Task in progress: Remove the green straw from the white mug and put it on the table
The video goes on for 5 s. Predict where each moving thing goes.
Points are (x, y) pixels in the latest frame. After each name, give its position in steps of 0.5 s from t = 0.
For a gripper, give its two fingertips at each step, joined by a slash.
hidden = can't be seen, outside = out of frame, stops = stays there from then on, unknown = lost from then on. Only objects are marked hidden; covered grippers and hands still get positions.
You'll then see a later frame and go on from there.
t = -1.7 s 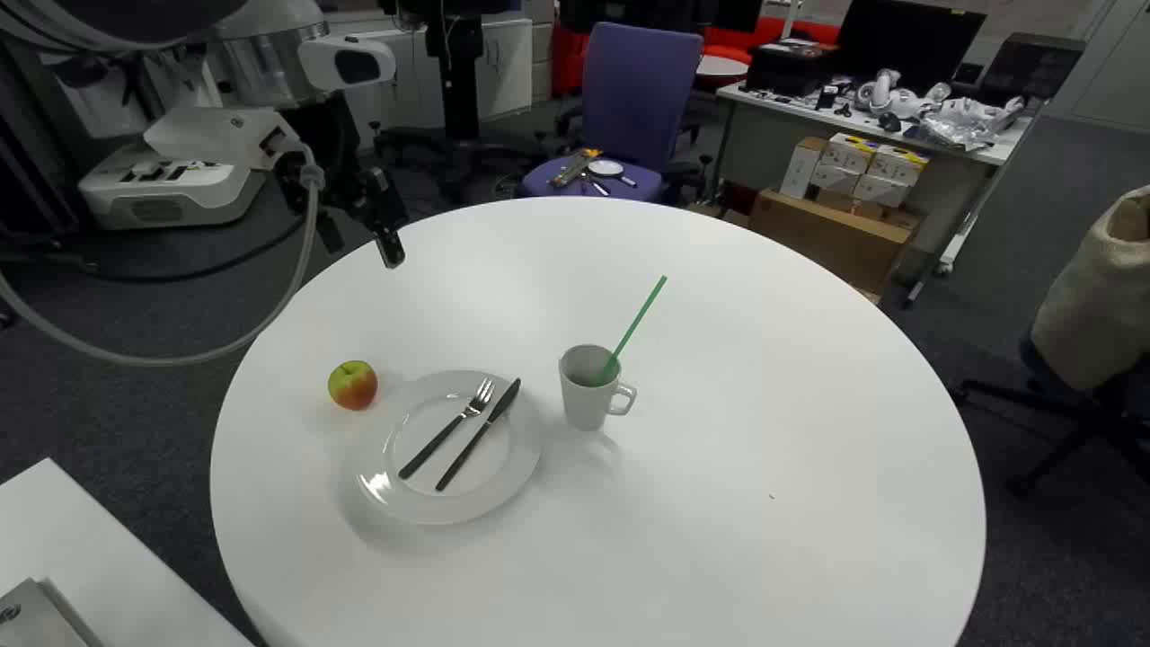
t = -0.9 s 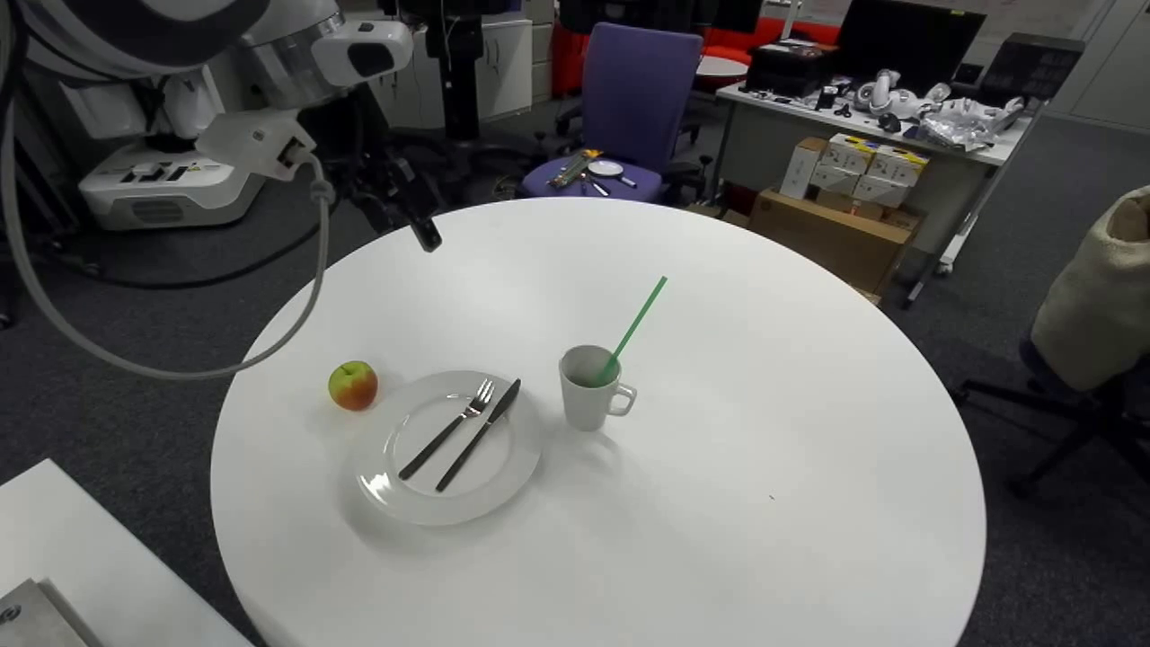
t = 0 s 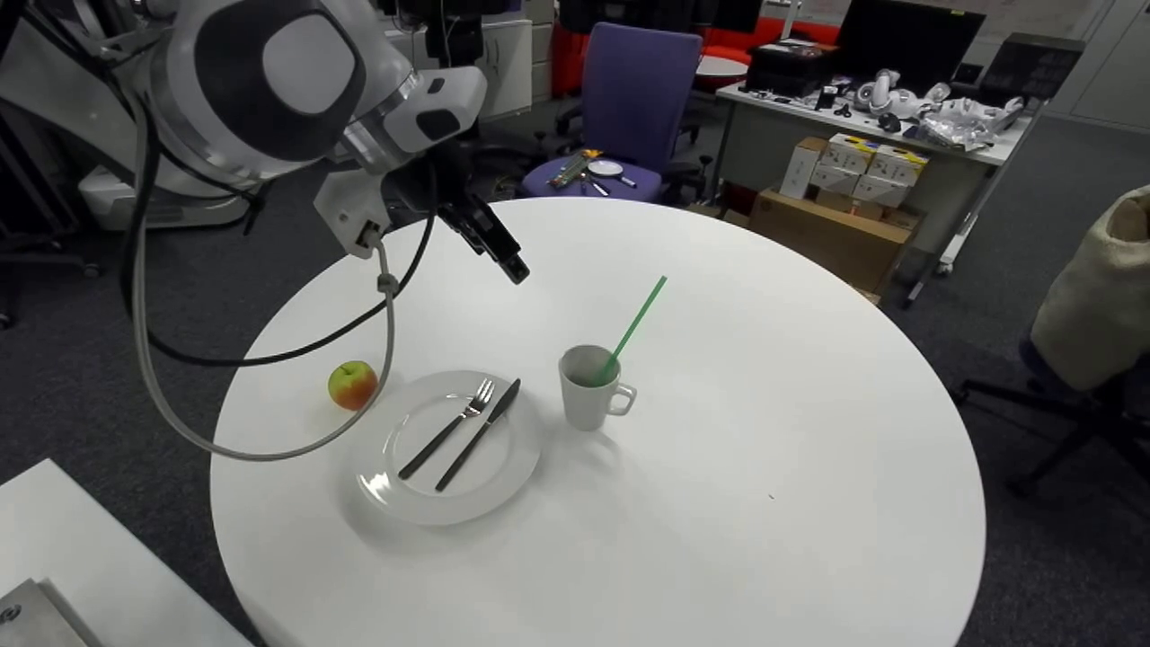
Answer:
green straw: (622, 343) (622, 343) (622, 343) (622, 343) (622, 343) (622, 343) (622, 343) (636, 323) (655, 294) (674, 266) (690, 396)
gripper: (524, 275)/(488, 250) (531, 261)/(498, 235) (596, 253)/(571, 223) (652, 288)/(628, 258) (654, 299)/(627, 273) (668, 305)/(641, 283) (677, 307)/(666, 298) (667, 284)/(667, 284) (693, 213)/(692, 212) (747, 183)/(746, 183) (788, 327)/(787, 326)

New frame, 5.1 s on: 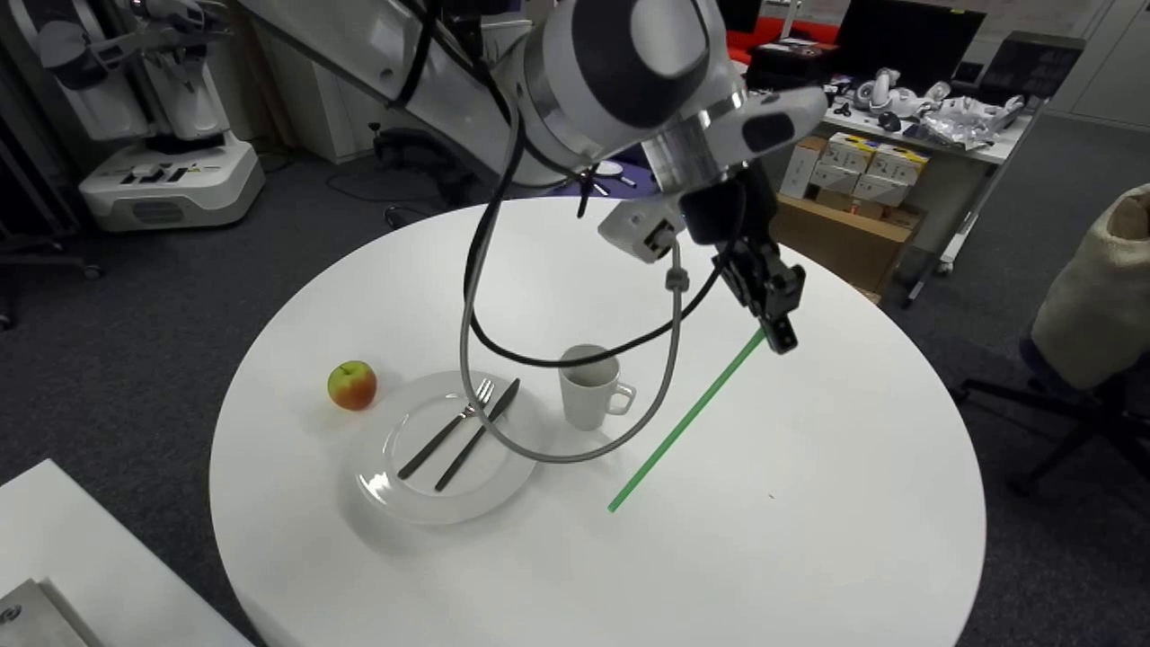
green straw: (692, 415) (616, 451) (635, 479) (655, 503) (657, 510) (647, 500) (641, 515) (637, 524) (627, 516) (617, 507) (613, 503)
gripper: (789, 349)/(788, 349) (703, 430)/(703, 429) (720, 445)/(720, 444) (751, 500)/(751, 500) (755, 489)/(754, 488) (727, 467)/(726, 467) (723, 479)/(722, 478) (715, 493)/(713, 491) (718, 505)/(701, 479) (715, 483)/(693, 441) (736, 410)/(719, 365)

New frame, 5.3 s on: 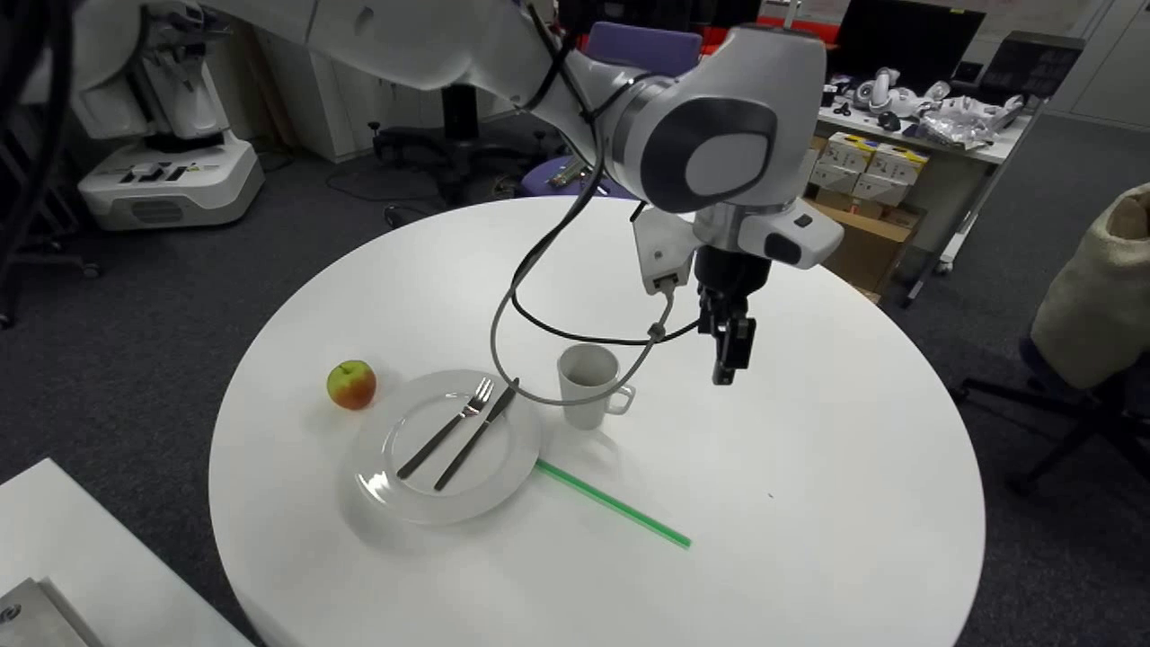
gripper: (724, 385)/(708, 338) (710, 379)/(695, 331) (698, 447)/(699, 395) (671, 509)/(684, 456) (647, 549)/(661, 497) (649, 560)/(659, 524) (669, 549)/(670, 544) (719, 552)/(719, 552) (740, 547)/(730, 528) (722, 542)/(718, 487) (699, 531)/(705, 465)

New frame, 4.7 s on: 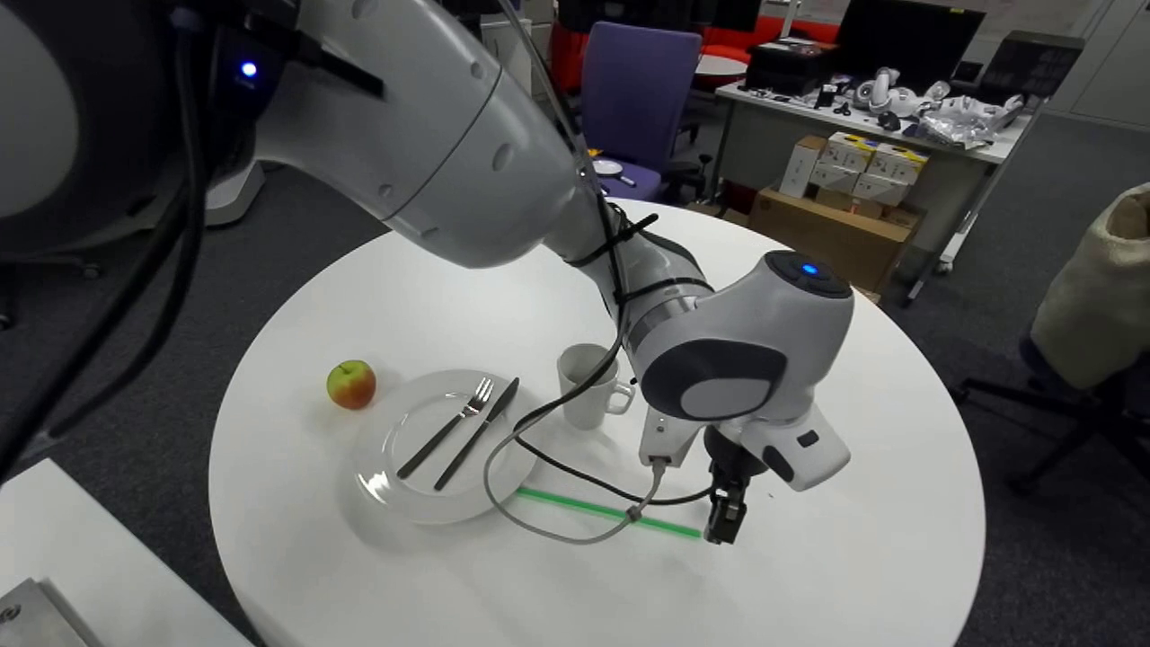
green straw: (609, 512) (609, 512) (609, 512) (608, 514) (614, 519) (640, 528) (639, 525) (643, 551) (666, 563) stops
gripper: (715, 540)/(717, 479) (681, 531)/(686, 463) (637, 536)/(642, 471) (635, 537)/(637, 502) (645, 528)/(645, 527) (683, 528)/(682, 527) (670, 505)/(670, 505) (673, 519)/(672, 518) (690, 523)/(688, 522) (718, 518)/(679, 497) (751, 447)/(686, 405)

